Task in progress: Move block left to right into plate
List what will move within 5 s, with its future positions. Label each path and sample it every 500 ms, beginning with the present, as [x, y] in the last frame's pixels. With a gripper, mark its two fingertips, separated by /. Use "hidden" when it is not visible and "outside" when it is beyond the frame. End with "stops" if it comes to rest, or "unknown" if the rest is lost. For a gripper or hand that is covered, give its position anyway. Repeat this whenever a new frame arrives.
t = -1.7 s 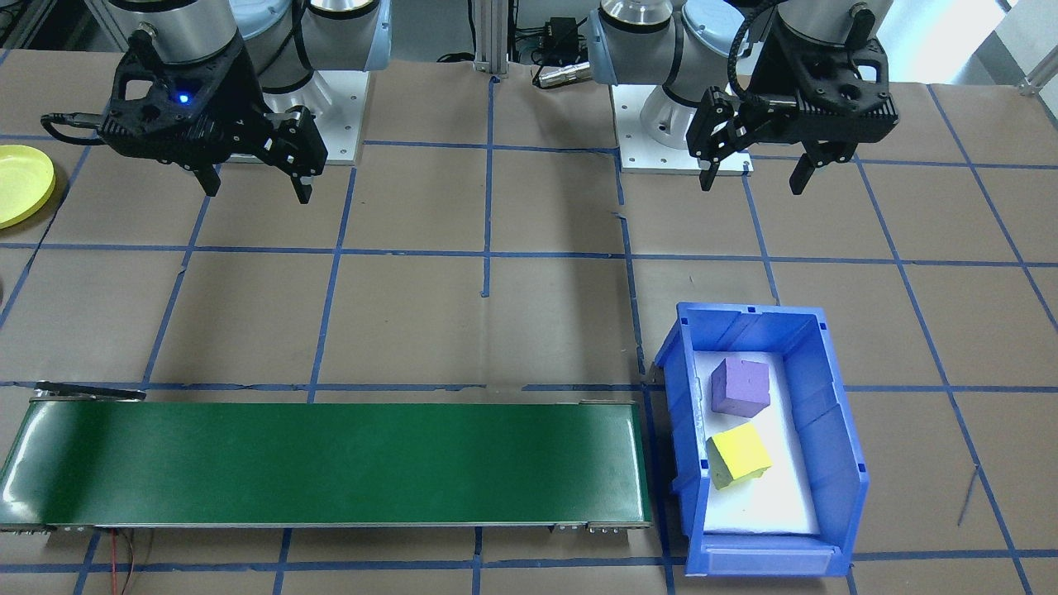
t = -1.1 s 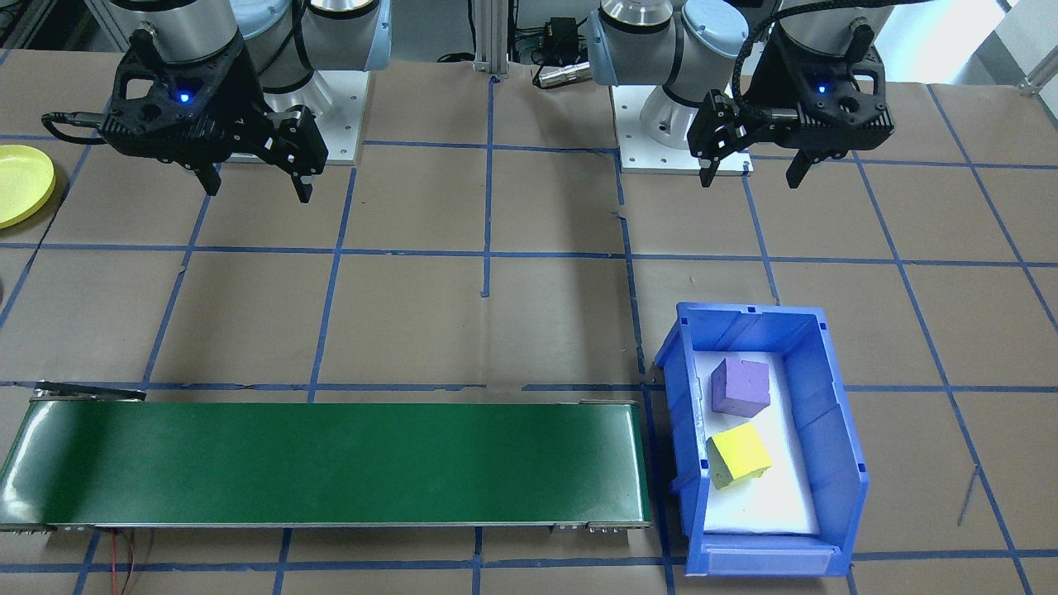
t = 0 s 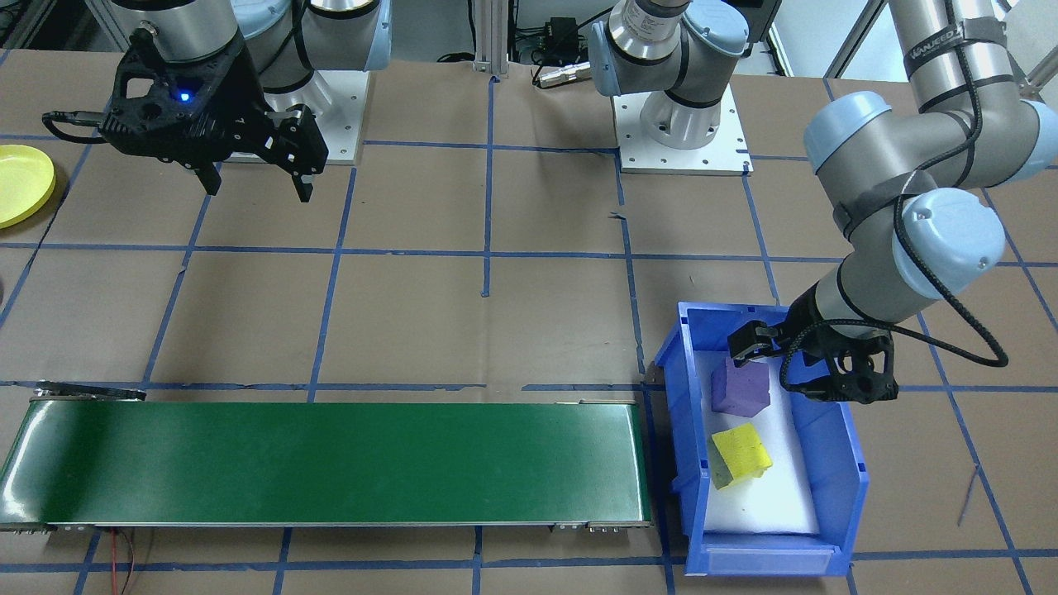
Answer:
purple block: [741, 387] [741, 387] [741, 387] [741, 387] [741, 387] [749, 382] [759, 376] [765, 372] [711, 397] [657, 422] [605, 446]
robot's left gripper: [804, 360]/[740, 362] [787, 378]/[726, 379] [778, 382]/[719, 383] [776, 386]/[722, 388] [767, 386]/[726, 387] [753, 382]/[740, 382] [758, 380]/[756, 380] [772, 359]/[771, 359] [702, 367]/[700, 367] [627, 423]/[625, 423] [645, 429]/[575, 428]

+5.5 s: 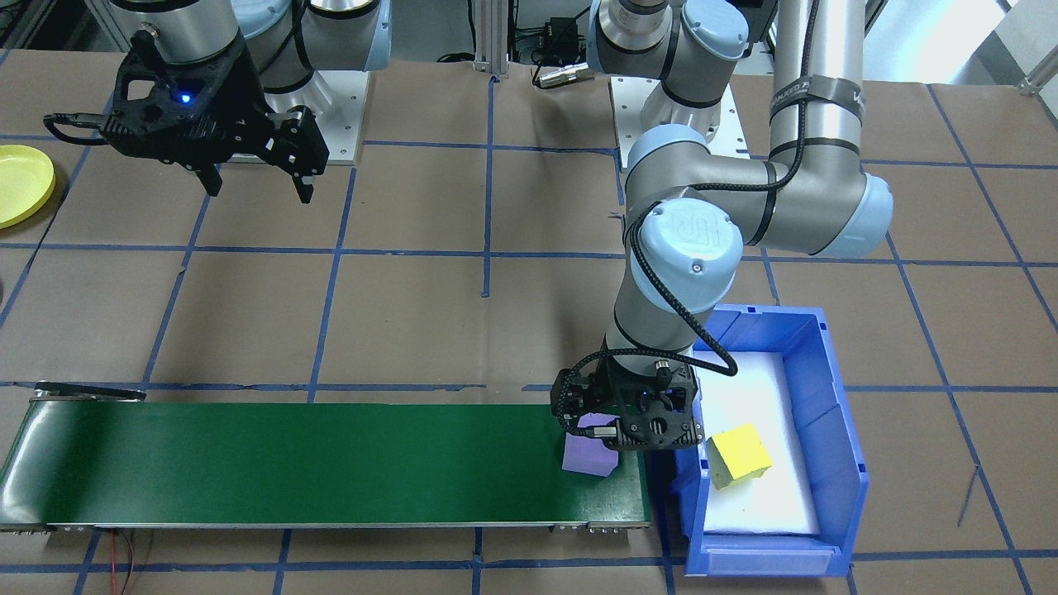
purple block: [592, 445] [566, 444] [540, 443] [513, 443] [487, 443] [460, 444] [433, 444] [405, 445] [378, 445] [351, 445] [325, 445]
yellow block: [739, 455] [739, 455] [739, 455] [739, 455] [744, 453] [756, 449] [769, 446] [730, 430] [652, 431] [593, 444] [576, 447]
robot's left gripper: [647, 421]/[575, 423] [703, 405]/[627, 412] [783, 436]/[714, 453] [802, 455]/[742, 483] [776, 456]/[723, 482] [743, 462]/[728, 469] [767, 461]/[753, 468] [765, 430]/[748, 436] [657, 430]/[636, 431] [622, 450]/[568, 449] [627, 453]/[557, 447]
robot's right gripper: [306, 196]/[221, 190] [307, 197]/[222, 191] [308, 197]/[224, 191] [307, 198]/[223, 192] [308, 197]/[223, 191] [308, 199]/[223, 193] [307, 201]/[223, 194] [307, 206]/[224, 200] [304, 210]/[221, 203] [289, 219]/[207, 211] [276, 225]/[194, 215]

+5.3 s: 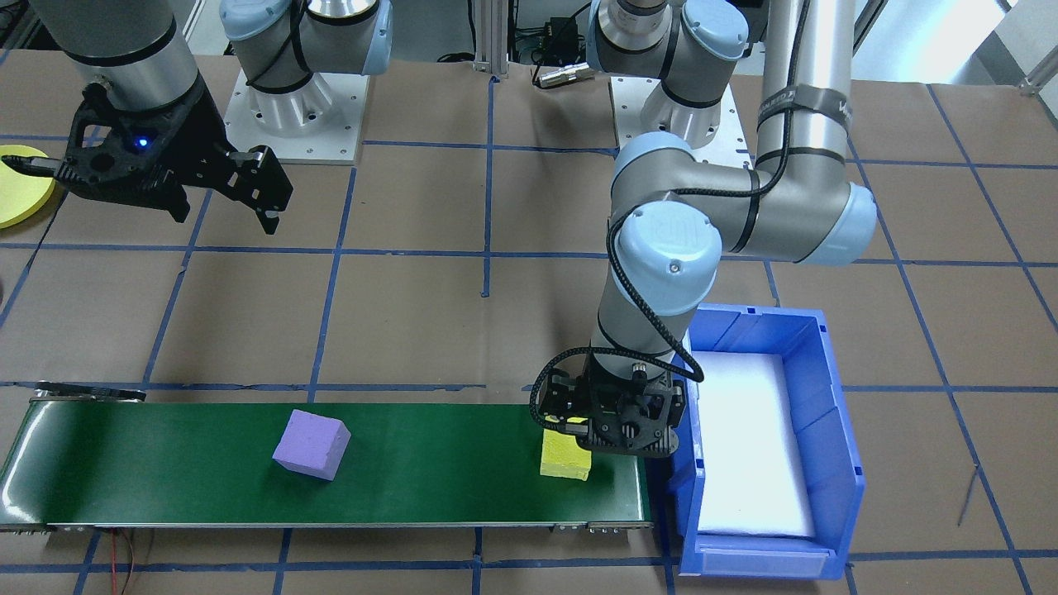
purple block: [311, 445] [283, 445] [256, 445] [229, 445] [203, 445] [175, 446] [147, 445] [112, 442] [71, 435] [46, 430] hidden
yellow block: [567, 448] [542, 447] [517, 446] [491, 446] [463, 446] [435, 447] [410, 448] [384, 448] [357, 448] [329, 448] [301, 448]
robot's left gripper: [639, 432]/[565, 425] [727, 305]/[645, 305] [792, 238]/[708, 241] [781, 203]/[701, 207] [780, 201]/[702, 205] [785, 202]/[705, 207] [788, 212]/[708, 215] [784, 210]/[704, 213] [781, 224]/[702, 226] stops
robot's right gripper: [271, 227]/[189, 216] [267, 230]/[185, 218] [267, 230]/[185, 218] [259, 248]/[177, 237] [210, 362]/[131, 349] [186, 444]/[116, 430] [194, 462]/[131, 448] [157, 456]/[94, 439] [107, 437]/[47, 421] [75, 424]/[60, 420] outside

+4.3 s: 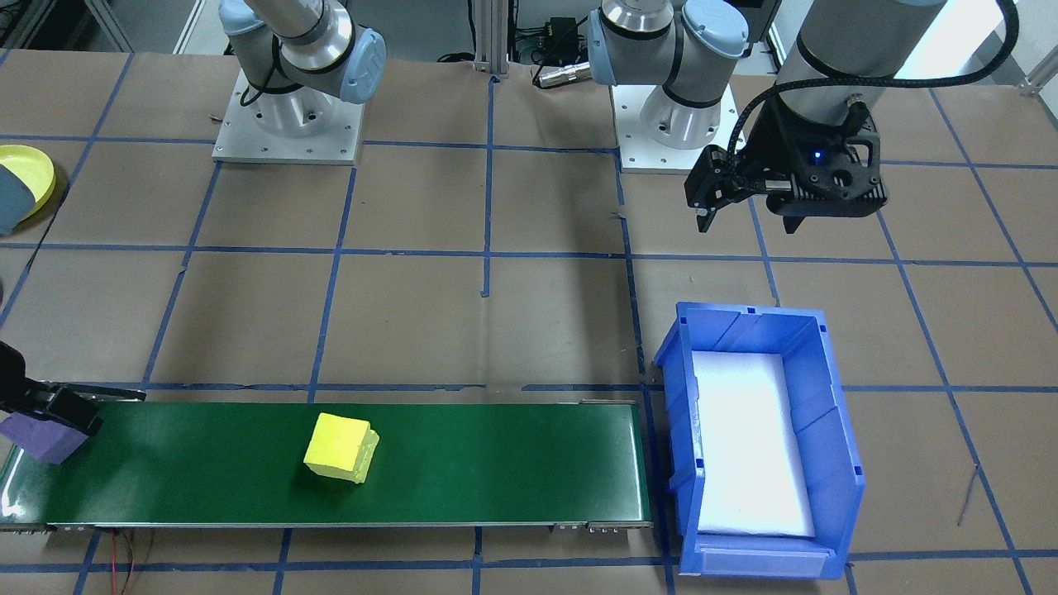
yellow block: [341, 448] [312, 448] [284, 448] [256, 448] [229, 448] [201, 448] [174, 448] [148, 448] [122, 447] [96, 446] [73, 444]
robot's right gripper: [92, 430]/[52, 420] [42, 417]/[31, 414] outside outside outside outside outside outside [59, 441]/[7, 436] [104, 458]/[62, 451] [107, 454]/[88, 450]

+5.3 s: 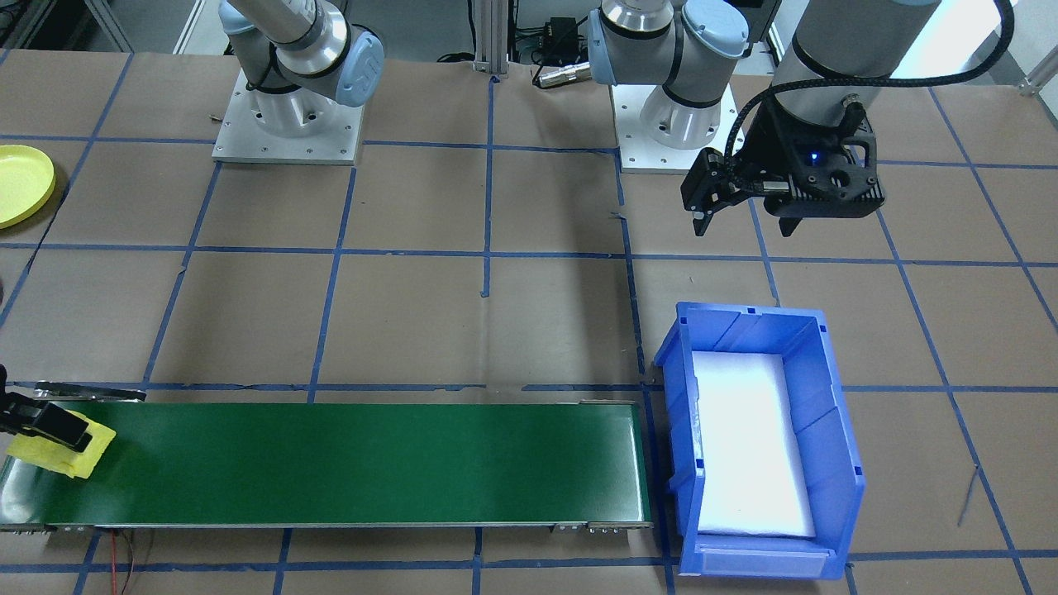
yellow block: [61, 443] hidden hidden hidden hidden [2, 192] stops
robot's right gripper: [89, 447]/[68, 443] outside outside outside [1, 182]/outside outside outside outside [56, 134]/outside [212, 152]/[131, 178] [284, 178]/[197, 186]

